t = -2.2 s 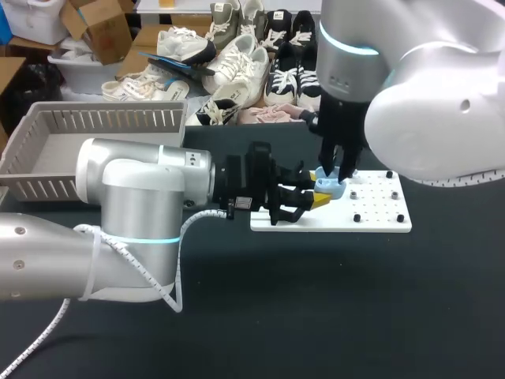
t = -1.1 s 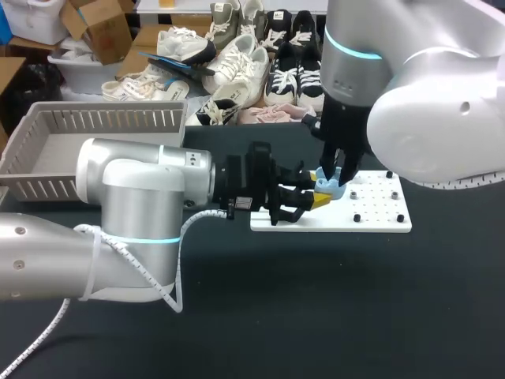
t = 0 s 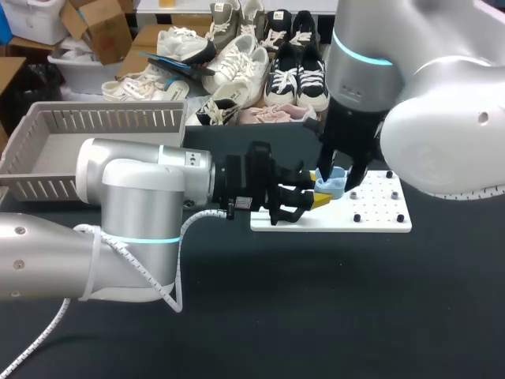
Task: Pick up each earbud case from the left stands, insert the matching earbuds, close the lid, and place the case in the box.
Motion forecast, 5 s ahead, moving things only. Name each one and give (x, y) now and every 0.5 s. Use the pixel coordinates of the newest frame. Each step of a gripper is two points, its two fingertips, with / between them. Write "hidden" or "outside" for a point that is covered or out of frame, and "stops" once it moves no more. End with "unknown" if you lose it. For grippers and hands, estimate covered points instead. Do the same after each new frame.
robot's right gripper: (330, 180)/(347, 189) (363, 181)/(382, 189) (380, 177)/(398, 183) (377, 169)/(397, 174) (360, 169)/(378, 175) (352, 168)/(370, 175) (347, 169)/(366, 176) (347, 171)/(365, 178) (346, 173)/(363, 179) stops

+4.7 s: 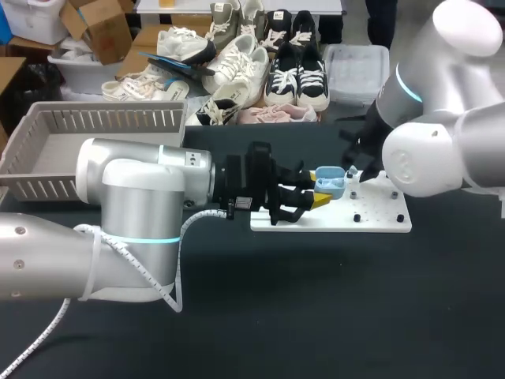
light blue earbud: (353, 171) (353, 171) (353, 171) (354, 171) (358, 169) (363, 167) (376, 174) (386, 179) hidden hidden hidden
robot's right gripper: (346, 173)/(361, 179) (346, 173)/(358, 178) (347, 173)/(356, 177) (350, 174)/(357, 177) (352, 171)/(358, 174) (359, 168)/(366, 170) (372, 174)/(380, 175) (383, 181)/(391, 180) (377, 190)/(384, 187) (363, 182)/(370, 178) (343, 177)/(350, 173)

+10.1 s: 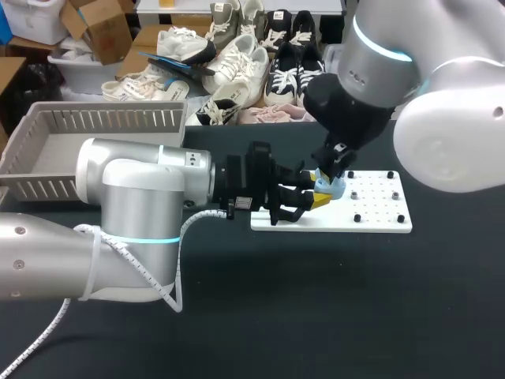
robot's right gripper: (328, 178)/(334, 174) (327, 179)/(333, 175) (326, 182)/(331, 178) (324, 184)/(330, 180) (324, 185)/(329, 181) (320, 186)/(332, 178) (320, 185)/(333, 176) (321, 170)/(334, 161) (333, 150)/(347, 142) (329, 162)/(343, 155) (332, 164)/(346, 158)

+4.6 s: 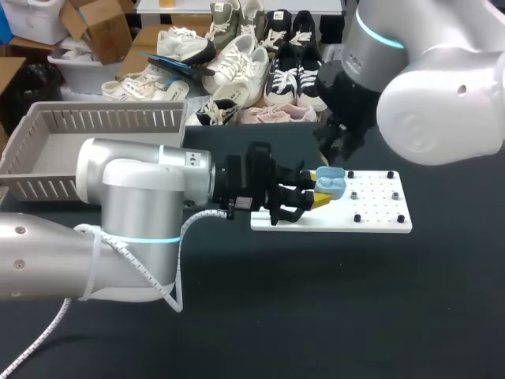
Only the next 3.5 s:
light blue earbud case: (330, 183) (330, 185) (329, 186) (313, 176) (254, 151) (214, 147) (173, 142) (141, 139)
robot's left gripper: (327, 186)/(329, 197) (327, 186)/(329, 197) (327, 186)/(329, 197) (314, 176)/(316, 187) (252, 150)/(255, 161) (179, 129)/(184, 139) (141, 134)/(146, 144) (136, 136)/(143, 149)
robot's right gripper: (329, 163)/(343, 156) (331, 166)/(346, 160) (334, 166)/(350, 161) (362, 174)/(380, 171) (369, 184)/(387, 183) (361, 187)/(379, 186) (348, 184)/(367, 183) (338, 188)/(357, 187)

